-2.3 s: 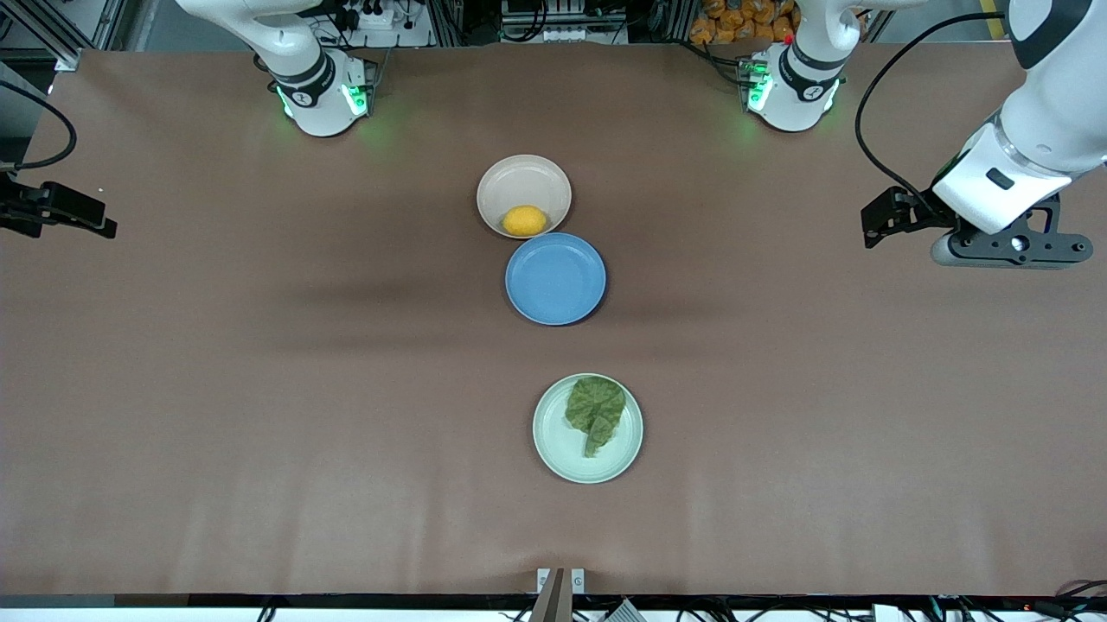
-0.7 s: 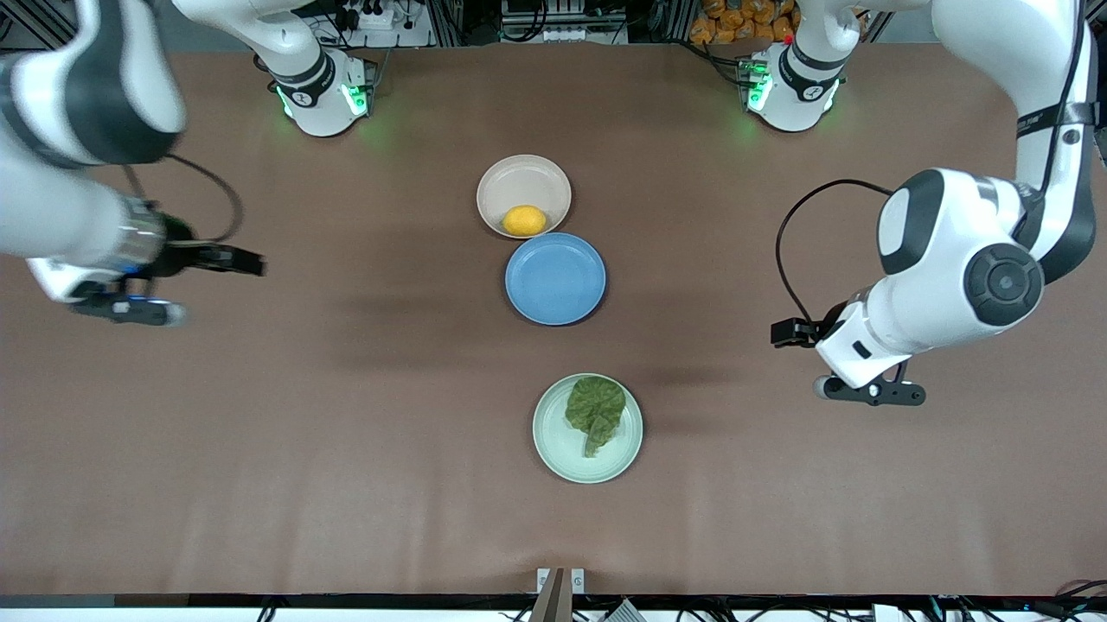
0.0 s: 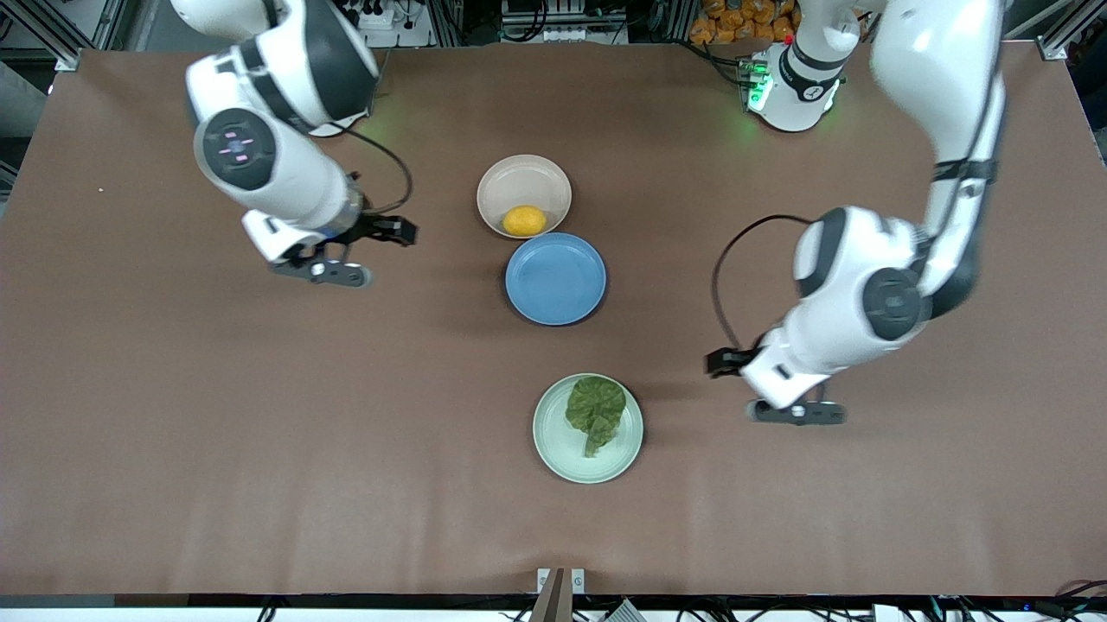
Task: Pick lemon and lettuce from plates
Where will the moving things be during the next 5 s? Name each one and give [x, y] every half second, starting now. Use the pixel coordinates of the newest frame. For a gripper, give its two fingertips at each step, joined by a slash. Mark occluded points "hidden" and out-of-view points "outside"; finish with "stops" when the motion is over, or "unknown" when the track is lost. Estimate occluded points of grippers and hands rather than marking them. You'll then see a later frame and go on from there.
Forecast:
yellow lemon: [524, 221] [524, 221] [524, 221] [524, 221] hidden hidden hidden [412, 268] [343, 290] [258, 317] [239, 327]
robot's left gripper: [710, 375]/[762, 377] [625, 392]/[674, 386] [586, 411]/[630, 403] [576, 419]/[618, 411] [574, 414]/[615, 406] [567, 410]/[609, 403] [582, 421]/[623, 413] [576, 422]/[619, 415] [574, 422]/[619, 417] [587, 423]/[633, 419] [579, 414]/[624, 412]
robot's right gripper: [352, 231]/[406, 240] [446, 215]/[493, 226] [487, 194]/[530, 207] [502, 207]/[542, 220] [507, 214]/[546, 227] [509, 218]/[545, 230] [494, 221]/[533, 232] [432, 242]/[476, 250] [325, 285]/[374, 287] [225, 310]/[276, 308] [222, 329]/[270, 328]

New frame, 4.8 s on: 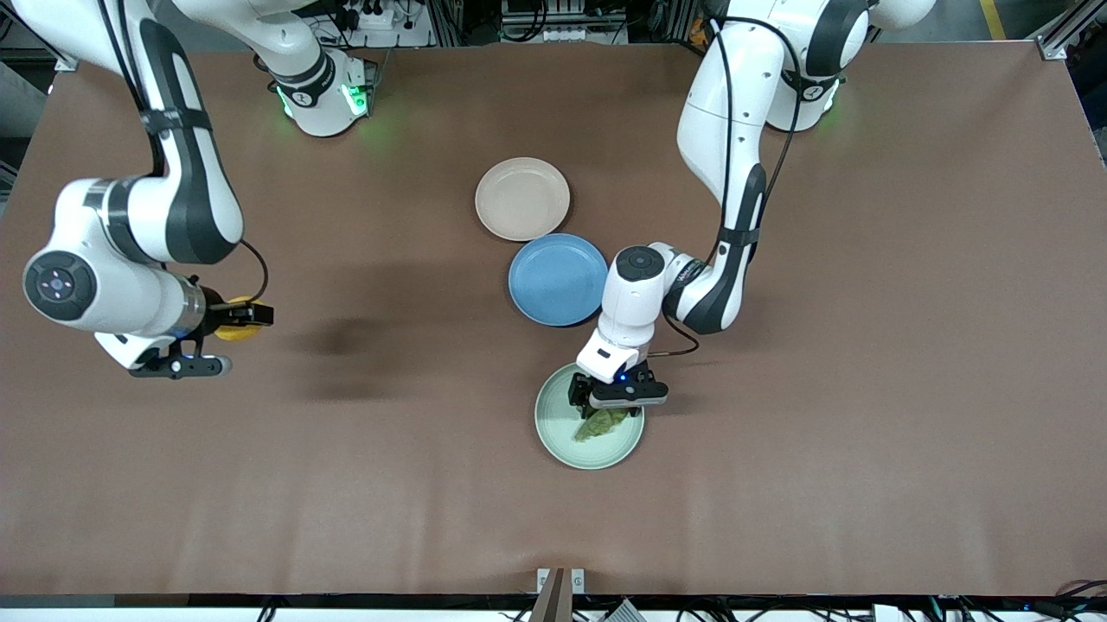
yellow lemon: [237, 323] [243, 334] [249, 345] [255, 351] stops
green lettuce leaf: [602, 415] [607, 415] [612, 416] [637, 417] [695, 418] hidden [792, 380] [777, 386] stops
robot's left gripper: [581, 416]/[626, 413] [582, 415]/[621, 414] [594, 418]/[600, 418] [625, 425]/[630, 424] [683, 421]/[689, 421] [764, 408]/[770, 407] [813, 389]/[819, 388] [794, 384]/[831, 377] [818, 381]/[871, 372] [843, 342]/[905, 341] [902, 286]/[970, 288]
robot's right gripper: [217, 321]/[266, 320] [224, 342]/[270, 340] [223, 351]/[268, 350] [223, 357]/[271, 356] [208, 360]/[258, 359] [190, 359]/[243, 357] [152, 336]/[211, 335] [88, 282]/[153, 281] [38, 245]/[107, 246] [51, 242]/[120, 242] [78, 248]/[146, 246]

